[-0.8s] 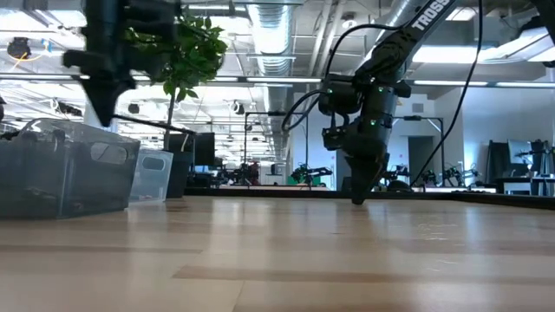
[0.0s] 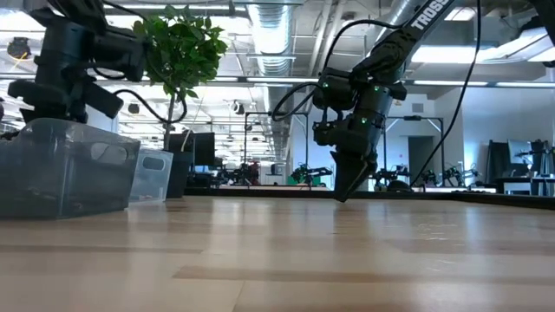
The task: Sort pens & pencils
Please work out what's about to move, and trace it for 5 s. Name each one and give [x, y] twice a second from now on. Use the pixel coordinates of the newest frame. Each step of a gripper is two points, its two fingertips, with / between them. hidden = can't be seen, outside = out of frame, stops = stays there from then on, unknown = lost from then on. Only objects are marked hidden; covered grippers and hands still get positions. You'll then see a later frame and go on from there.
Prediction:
robot's left gripper: [44, 161]/[44, 161] [39, 169]/[36, 169] [138, 112]/[139, 112] [176, 57]/[178, 57] [148, 80]/[151, 80] [146, 115]/[148, 115] [147, 117]/[150, 117] stops
robot's right gripper: [334, 197]/[339, 199] [334, 197]/[338, 198] [314, 125]/[315, 128] [349, 82]/[352, 86] [390, 69]/[393, 75] [417, 58]/[418, 64] [427, 78]/[429, 84] [424, 105]/[431, 108] stops

